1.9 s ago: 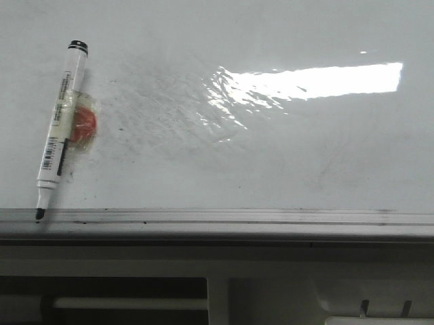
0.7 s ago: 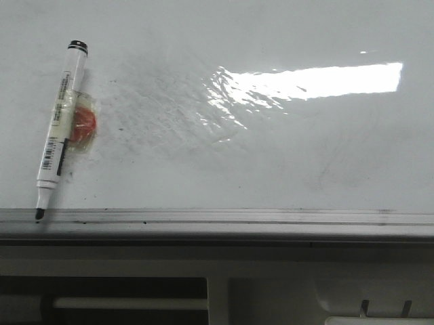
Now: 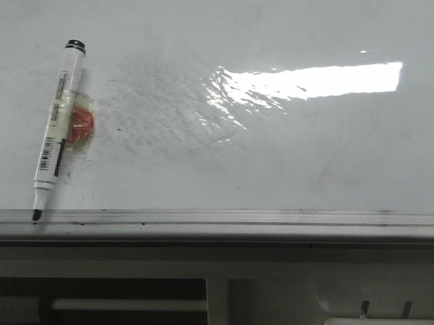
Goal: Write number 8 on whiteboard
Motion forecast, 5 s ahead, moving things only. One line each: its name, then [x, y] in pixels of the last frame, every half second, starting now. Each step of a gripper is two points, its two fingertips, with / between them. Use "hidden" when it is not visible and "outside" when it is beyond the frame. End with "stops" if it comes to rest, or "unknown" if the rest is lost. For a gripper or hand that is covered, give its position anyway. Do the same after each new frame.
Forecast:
white marker with taped red magnet: [63, 127] [63, 127] [63, 127] [62, 121] [75, 116] [152, 111] [171, 117] [197, 109] [315, 57] hidden [373, 1]
left gripper: outside outside [50, 154]/[11, 169] [58, 164]/[27, 164] [74, 177]/[50, 165] [118, 205]/[96, 170] [127, 217]/[106, 178] [128, 219]/[107, 181] outside outside outside
right gripper: outside outside outside outside outside outside [190, 112]/[207, 102] [178, 99]/[217, 87] [314, 54]/[337, 46] outside outside

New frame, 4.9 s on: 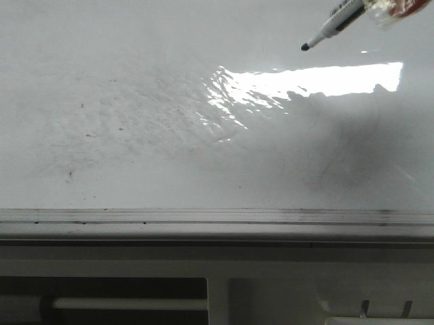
white marker with taped red magnet: [380, 0] [353, 2] [319, 23] [358, 72] [358, 46] [344, 0] [342, 15] [305, 51] [286, 68] [269, 78] [225, 40]
left gripper: outside outside outside outside outside outside [43, 123]/[39, 78] [192, 176]/[162, 126] [256, 194]/[217, 146] [242, 212]/[205, 166] [225, 147]/[185, 119]
right gripper: outside outside [311, 18]/[327, 16] [358, 64]/[375, 61] outside outside [353, 19]/[370, 10] [311, 61]/[330, 46] [291, 79]/[311, 62] outside outside

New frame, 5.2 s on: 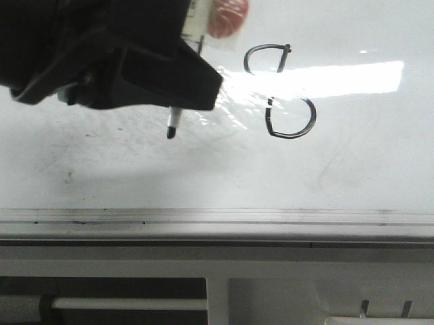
white marker with taped red magnet: [202, 10] [188, 38] [174, 66] [159, 94] stops
left gripper: [217, 93]/[176, 78] [205, 102]/[167, 92] [193, 110]/[158, 106] [180, 118]/[149, 121] [193, 70]/[108, 100] outside outside outside outside outside outside

